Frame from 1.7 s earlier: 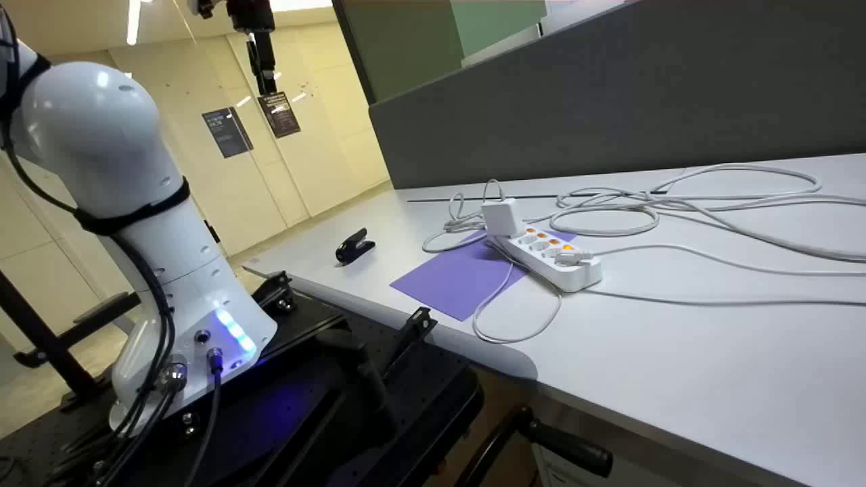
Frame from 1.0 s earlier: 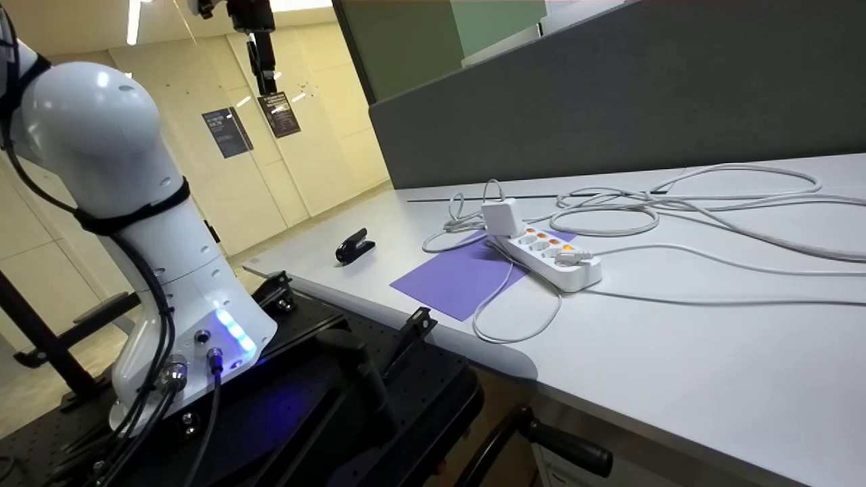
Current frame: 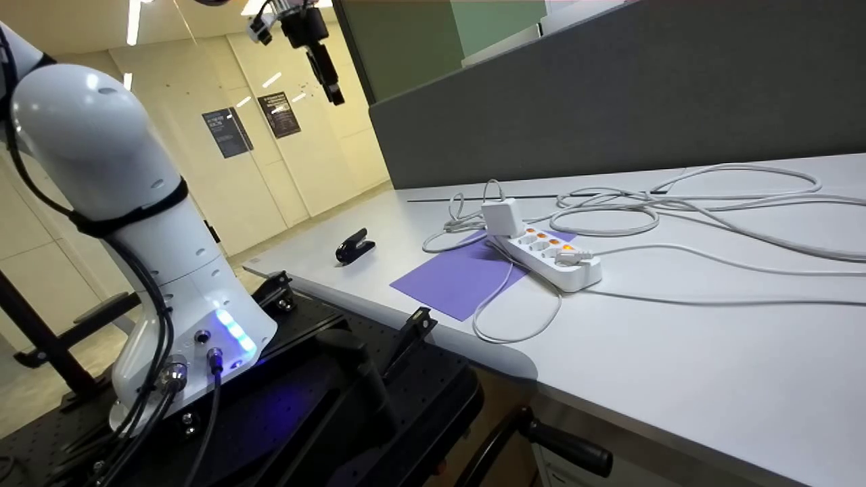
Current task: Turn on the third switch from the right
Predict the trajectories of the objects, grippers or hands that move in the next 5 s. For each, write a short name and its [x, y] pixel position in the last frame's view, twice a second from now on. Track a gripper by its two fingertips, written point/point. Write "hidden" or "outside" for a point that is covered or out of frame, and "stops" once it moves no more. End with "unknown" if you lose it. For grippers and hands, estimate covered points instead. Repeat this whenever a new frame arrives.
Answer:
gripper: [340, 102]/[333, 99] [361, 115]/[355, 111] [366, 119]/[360, 117] [389, 123]/[386, 121] [392, 126]/[387, 123] [421, 143]/[409, 139] [450, 161]/[423, 161] [456, 165]/[427, 166] [490, 167]/[460, 168] [508, 195]/[490, 191] [530, 193]/[527, 192]

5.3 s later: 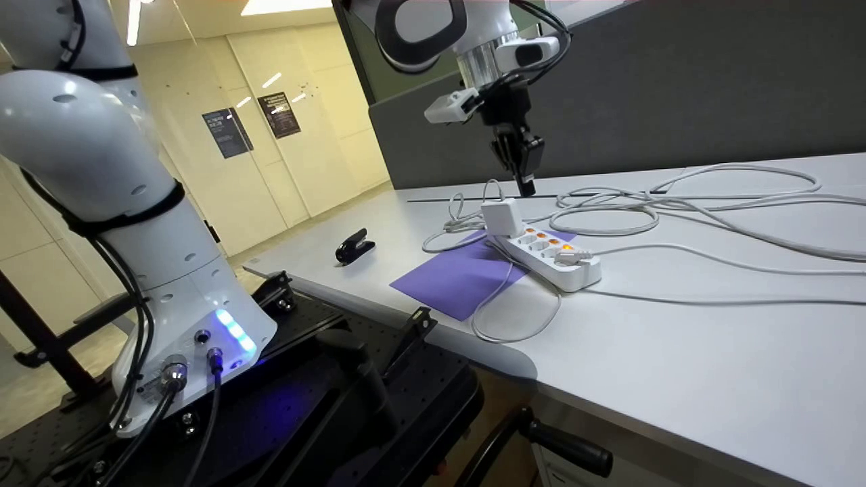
gripper: [530, 193]/[530, 193] [546, 198]/[546, 198] [560, 215]/[560, 215] [561, 223]/[561, 223] [556, 230]/[555, 230] [552, 233]/[552, 233] [553, 235]/[553, 235] stops

